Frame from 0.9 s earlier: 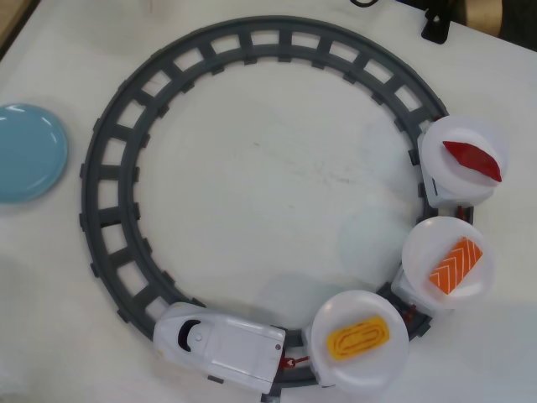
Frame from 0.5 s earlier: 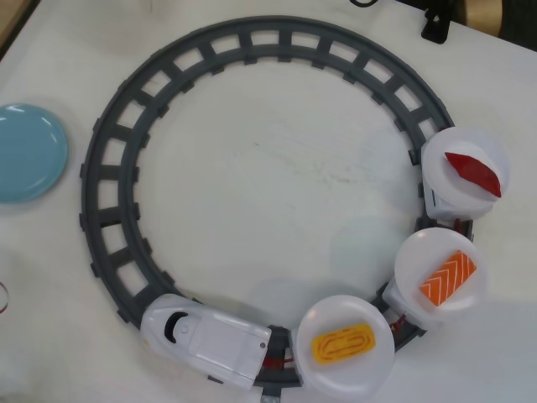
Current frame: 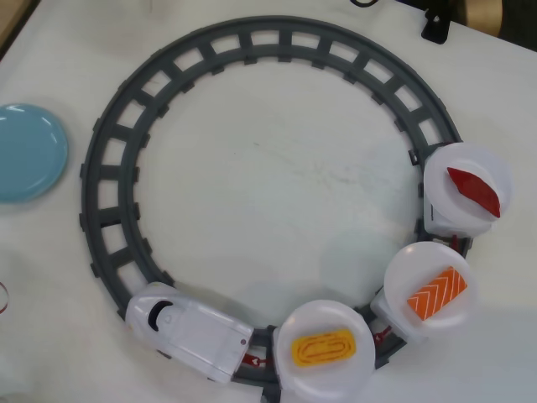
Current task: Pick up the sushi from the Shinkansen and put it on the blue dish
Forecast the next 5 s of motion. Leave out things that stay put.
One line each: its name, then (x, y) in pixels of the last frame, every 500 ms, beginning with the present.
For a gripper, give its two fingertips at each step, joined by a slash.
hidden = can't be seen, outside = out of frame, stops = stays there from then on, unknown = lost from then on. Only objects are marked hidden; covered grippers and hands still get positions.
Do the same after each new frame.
yellow egg sushi: (324, 348) (302, 351) (282, 350) (262, 349) (243, 346) (224, 341) (207, 336) (193, 312) (111, 216) (29, 162) (6, 162)
white toy Shinkansen train: (190, 332) (175, 322) (162, 310) (149, 298) (137, 284) (128, 269) (122, 255) (116, 242) (111, 227) (107, 211) (104, 193)
orange salmon sushi: (437, 293) (424, 308) (408, 320) (392, 331) (375, 340) (358, 348) (339, 354) (321, 358) (304, 360) (283, 360) (261, 359)
red tuna sushi: (474, 191) (472, 209) (468, 226) (464, 243) (457, 259) (449, 274) (440, 289) (429, 302) (416, 313) (402, 324) (385, 335)
white round plate: (326, 350) (305, 353) (285, 352) (265, 352) (245, 349) (227, 345) (211, 339) (195, 331) (179, 323) (163, 312) (149, 299)
white round plate: (431, 289) (418, 302) (403, 313) (389, 324) (373, 333) (356, 341) (338, 346) (321, 350) (304, 352) (284, 353) (264, 352)
white round plate: (468, 186) (467, 203) (464, 220) (460, 236) (454, 251) (447, 266) (438, 279) (428, 292) (418, 303) (405, 314) (389, 325)
white robot gripper: outside outside outside (162, 281)/(139, 336) (181, 287)/(157, 344) (204, 291)/(178, 353) (213, 304)/(190, 356) (200, 299)/(187, 332) (115, 198)/(110, 236) (32, 145)/(36, 177) (10, 145)/(18, 175)

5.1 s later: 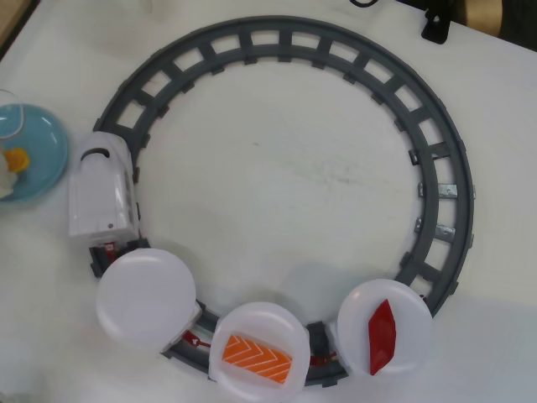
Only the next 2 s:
white toy Shinkansen train: (103, 189) (103, 173) (104, 158) (107, 144) (110, 130)
orange salmon sushi: (257, 359) (236, 354) (217, 348) (198, 339) (180, 331)
red tuna sushi: (382, 337) (363, 344) (343, 350) (323, 354) (303, 358)
white round plate: (146, 296) (134, 282) (123, 268) (115, 252) (107, 237)
white round plate: (260, 352) (240, 348) (221, 342) (204, 335) (186, 327)
white round plate: (386, 327) (368, 335) (350, 342) (331, 346) (312, 351)

